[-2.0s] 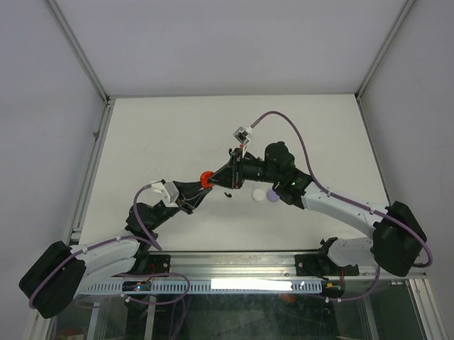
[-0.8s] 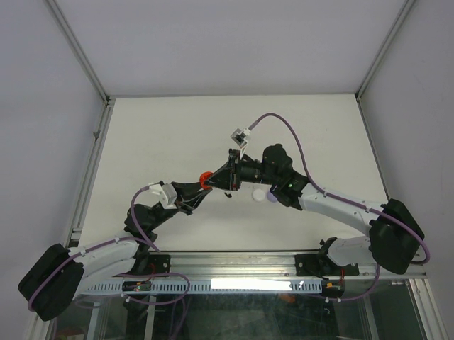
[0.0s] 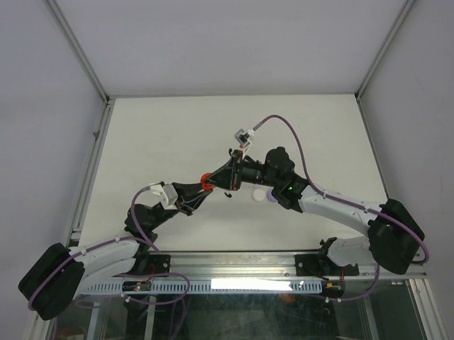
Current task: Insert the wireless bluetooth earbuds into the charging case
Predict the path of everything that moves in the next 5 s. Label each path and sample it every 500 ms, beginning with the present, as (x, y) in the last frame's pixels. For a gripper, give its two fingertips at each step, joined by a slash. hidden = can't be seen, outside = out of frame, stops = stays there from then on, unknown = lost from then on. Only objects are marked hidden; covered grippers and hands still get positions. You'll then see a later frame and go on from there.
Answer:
red charging case: (207, 181) (207, 181) (207, 181) (207, 181) (207, 181) (207, 181) (208, 181) (209, 184) (207, 180) (204, 175) (201, 173)
robot's left gripper: (209, 184)/(212, 188) (209, 183)/(211, 188) (209, 184)/(211, 188) (208, 183)/(211, 187) (208, 183)/(211, 187) (208, 183)/(211, 187) (209, 184)/(211, 188) (211, 187)/(213, 191) (211, 186)/(213, 190) (201, 177)/(205, 180) (201, 177)/(204, 180)
robot's right gripper: (204, 179)/(205, 178) (205, 179)/(206, 178) (206, 180)/(207, 179) (208, 180)/(209, 179) (208, 181)/(210, 180) (211, 181)/(215, 177) (208, 181)/(212, 177) (205, 185)/(208, 181) (207, 187)/(211, 181) (238, 150)/(246, 146) (242, 141)/(249, 137)

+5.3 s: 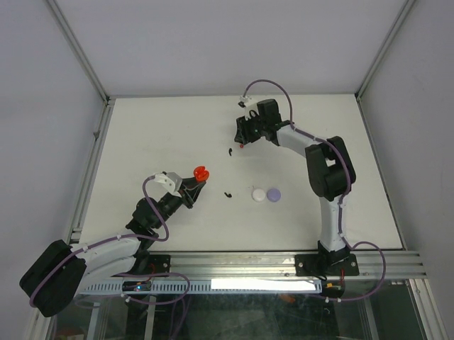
red earbud: (242, 146) hidden hidden hidden hidden (253, 167) (258, 177) (258, 180) (258, 179) hidden hidden
robot's right gripper: (236, 139)/(242, 136) (238, 145)/(244, 142) (239, 149)/(244, 146) (239, 147)/(245, 145) (240, 145)/(243, 143) (248, 160)/(250, 158) (255, 178)/(259, 176) (255, 179)/(259, 177) (256, 178)/(258, 177) (258, 174)/(260, 173) (245, 160)/(248, 158)

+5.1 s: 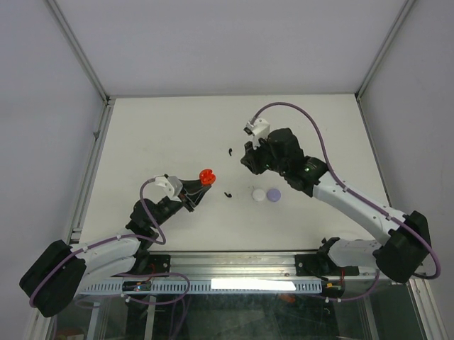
red earbud: hidden (221, 170) (214, 180) (213, 181) (213, 182) (212, 183) (212, 184) (213, 186) (211, 182) stops
robot's right gripper: (242, 160)/(244, 158) (220, 171)/(221, 168) (211, 179)/(212, 176) (211, 182)/(211, 179) (211, 180)/(211, 178) (210, 183)/(211, 180) (211, 185)/(212, 182) (212, 193)/(213, 184) (216, 192)/(222, 171) (210, 188)/(221, 168) (214, 182)/(228, 163)

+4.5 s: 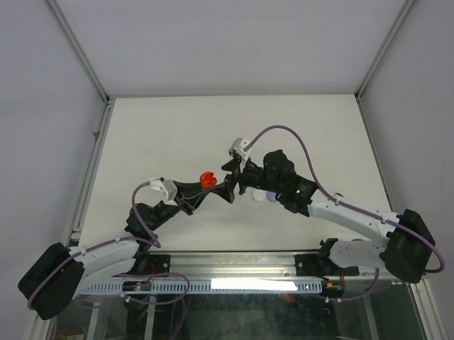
red charging case: (208, 180) (207, 179) (208, 180) (211, 184) (212, 185) (217, 183) (225, 180) (240, 180) (255, 179) stops
robot's left gripper: (208, 183)/(211, 186) (207, 182)/(210, 186) (208, 183)/(211, 187) (211, 187)/(213, 191) (212, 188)/(215, 192) (214, 187)/(216, 191) (224, 180)/(227, 182) (243, 184)/(246, 184) (252, 184)/(258, 184) (238, 181)/(254, 182) (218, 166)/(239, 169)
robot's right gripper: (210, 188)/(221, 168) (213, 182)/(227, 163) (220, 180)/(235, 163) (217, 184)/(224, 166) (210, 194)/(213, 181) (214, 190)/(214, 177) (235, 171)/(249, 161) (262, 177)/(282, 172) (268, 179)/(290, 176) (269, 181)/(293, 181) (298, 175)/(321, 187)

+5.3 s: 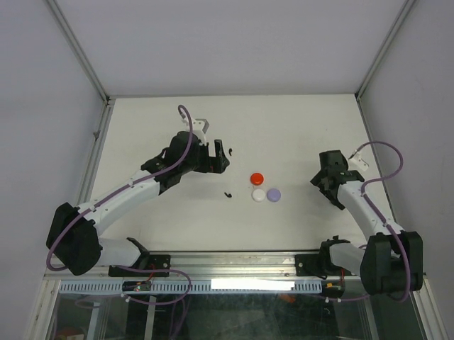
black charging case: hidden (338, 199) (338, 199) (332, 196) (305, 186) hidden hidden hidden hidden hidden hidden
robot's left gripper: (206, 160)/(229, 163) (204, 161)/(227, 163) (205, 161)/(227, 163) (204, 163)/(226, 166) (202, 171)/(222, 172) (212, 174)/(226, 174) (224, 178)/(233, 179) (227, 180)/(233, 179) (232, 181)/(235, 181) stops
robot's right gripper: (321, 186)/(340, 202) (335, 194)/(351, 211) (333, 195)/(345, 208) (331, 192)/(340, 201) (301, 185)/(312, 190) (263, 177)/(274, 173) (237, 188)/(244, 177) (231, 183)/(237, 171) (229, 185)/(235, 173) (228, 185)/(233, 172) (226, 188)/(233, 171)

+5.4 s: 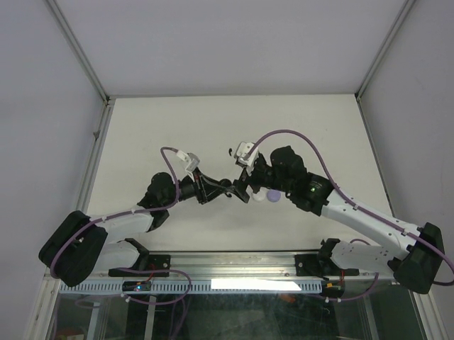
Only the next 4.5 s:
robot's left gripper: (225, 185)/(227, 188) (226, 189)/(227, 194) (226, 192)/(227, 197) (227, 192)/(227, 197) (225, 186)/(227, 197) (225, 185)/(227, 197) stops
robot's right gripper: (226, 188)/(237, 164) (229, 187)/(233, 170) (227, 194)/(227, 184) (227, 193)/(227, 190) (228, 186)/(228, 185) (227, 185)/(227, 182) (226, 185)/(226, 183) (226, 186)/(226, 184) (225, 187)/(225, 184) (225, 189)/(226, 180)

